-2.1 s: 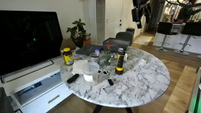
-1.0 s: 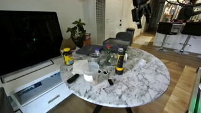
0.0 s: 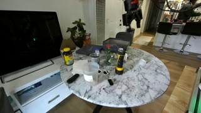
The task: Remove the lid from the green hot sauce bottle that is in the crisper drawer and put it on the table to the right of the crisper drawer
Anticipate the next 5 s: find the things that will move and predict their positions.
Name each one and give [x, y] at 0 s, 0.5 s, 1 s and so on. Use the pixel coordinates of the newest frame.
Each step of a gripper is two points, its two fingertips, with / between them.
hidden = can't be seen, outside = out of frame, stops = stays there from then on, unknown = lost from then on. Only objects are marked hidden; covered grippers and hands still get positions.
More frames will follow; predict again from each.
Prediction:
gripper: [139, 28]/[130, 32] [128, 36]/[118, 39] [124, 39]/[114, 41] [123, 39]/[113, 41] [115, 43]/[105, 44] [114, 45]/[105, 46] [114, 46]/[106, 47] [112, 46]/[106, 47] [111, 47]/[107, 47] [110, 47]/[108, 47] [110, 46]/[108, 46]

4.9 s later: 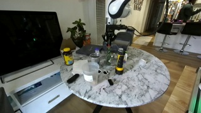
small red bottle lid: [108, 45] [110, 42] [118, 41] [128, 45] [131, 49] [132, 55] [132, 58] [131, 60] [131, 62] [129, 62] [129, 62]
gripper: [110, 46]/[108, 46] [112, 44]/[109, 44] [120, 44]/[117, 45] [131, 46]/[128, 46] [132, 50]/[130, 50] [134, 55]/[131, 55] [133, 59]/[131, 58] [132, 61]/[130, 61] [132, 63]/[130, 62] [135, 60]/[128, 59] [137, 53]/[128, 53]

